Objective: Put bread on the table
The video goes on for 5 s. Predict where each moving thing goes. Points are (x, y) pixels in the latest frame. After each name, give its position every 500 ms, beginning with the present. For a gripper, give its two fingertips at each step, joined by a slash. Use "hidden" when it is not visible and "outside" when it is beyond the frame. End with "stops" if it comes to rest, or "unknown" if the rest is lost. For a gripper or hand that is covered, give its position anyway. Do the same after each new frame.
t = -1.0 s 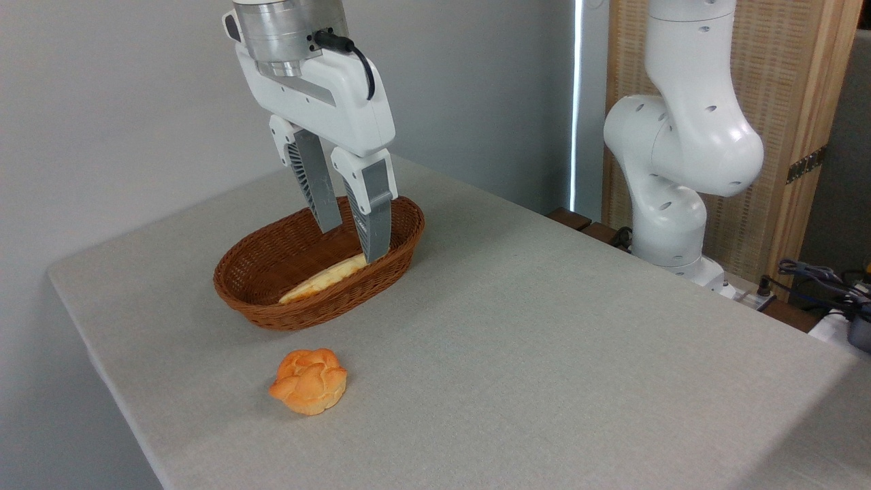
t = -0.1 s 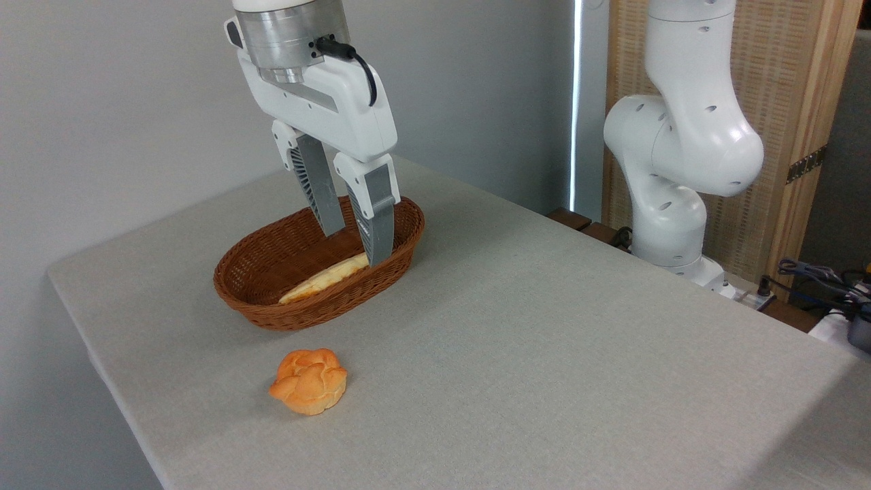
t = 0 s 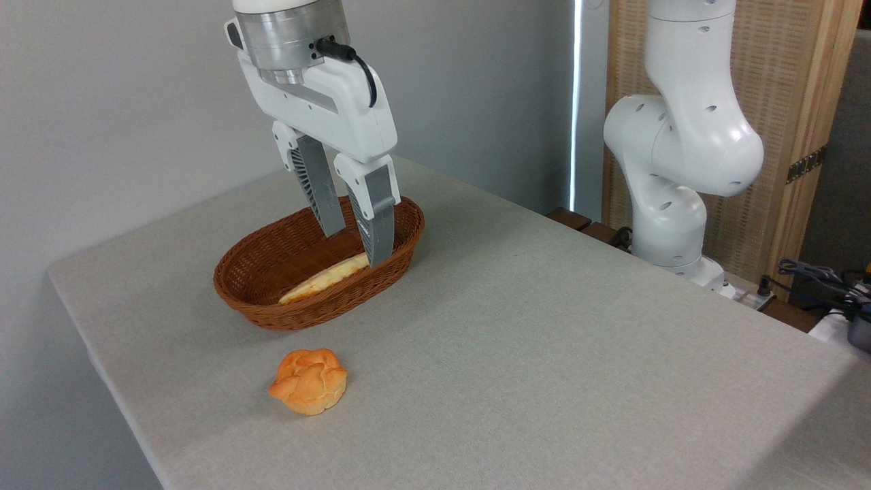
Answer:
robot gripper: (335, 233)/(381, 263) (318, 211)/(351, 242) (321, 216)/(346, 249) (321, 226)/(336, 256) (325, 244)/(336, 275) (325, 252)/(338, 284) (328, 256)/(340, 288) (330, 260)/(342, 292) (331, 262)/(344, 294) (333, 266)/(344, 293) (334, 270)/(340, 285)

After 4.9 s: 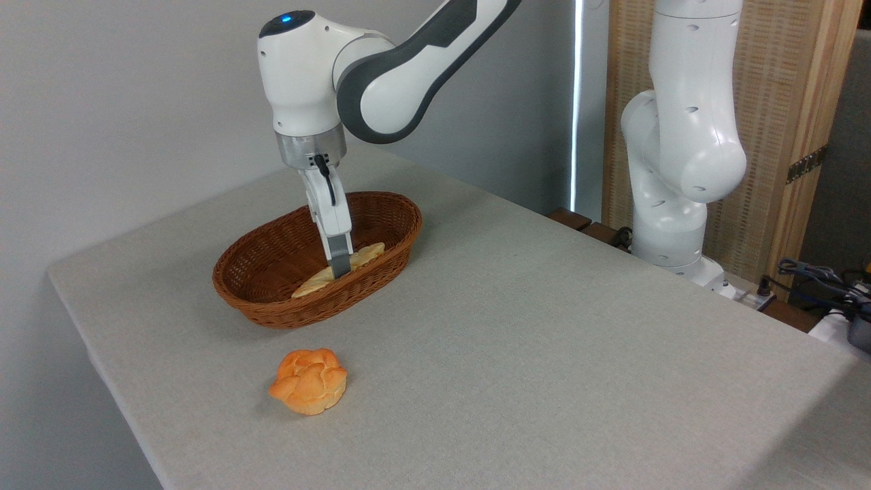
long golden bread: (339, 274) (324, 267) (302, 260) (337, 260) (377, 262) (400, 288) (391, 300) stops
robot gripper: (336, 272)/(343, 287) (324, 263)/(329, 275) (301, 253)/(310, 265) (334, 251)/(345, 263) (372, 253)/(387, 266) (384, 246)/(408, 269) (372, 235)/(405, 267) (348, 234)/(388, 265) (332, 232)/(374, 261) (318, 230)/(361, 257) (313, 226)/(355, 253)

